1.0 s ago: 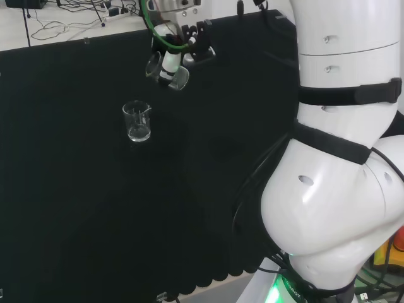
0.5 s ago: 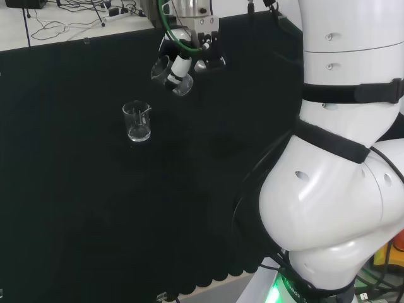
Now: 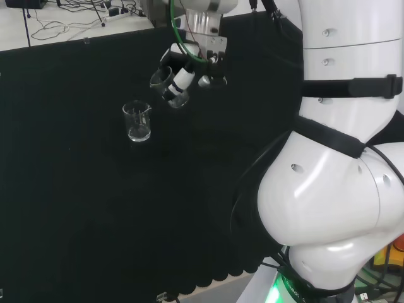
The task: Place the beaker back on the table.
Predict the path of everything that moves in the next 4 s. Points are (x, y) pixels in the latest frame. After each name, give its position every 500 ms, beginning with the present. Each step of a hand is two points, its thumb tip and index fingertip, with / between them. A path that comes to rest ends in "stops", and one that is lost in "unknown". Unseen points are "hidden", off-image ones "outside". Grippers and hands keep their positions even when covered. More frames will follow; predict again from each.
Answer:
clear glass beaker: (170, 87) (172, 92) (173, 98) (176, 101) (176, 100) (177, 101) (178, 103) (180, 103) (182, 102)
white and black robot hand: (166, 98)/(163, 73) (168, 100)/(166, 78) (169, 107)/(168, 85) (170, 109)/(172, 87) (170, 108)/(172, 86) (171, 109)/(173, 87) (173, 111)/(174, 87) (176, 112)/(173, 87) (178, 112)/(174, 86)

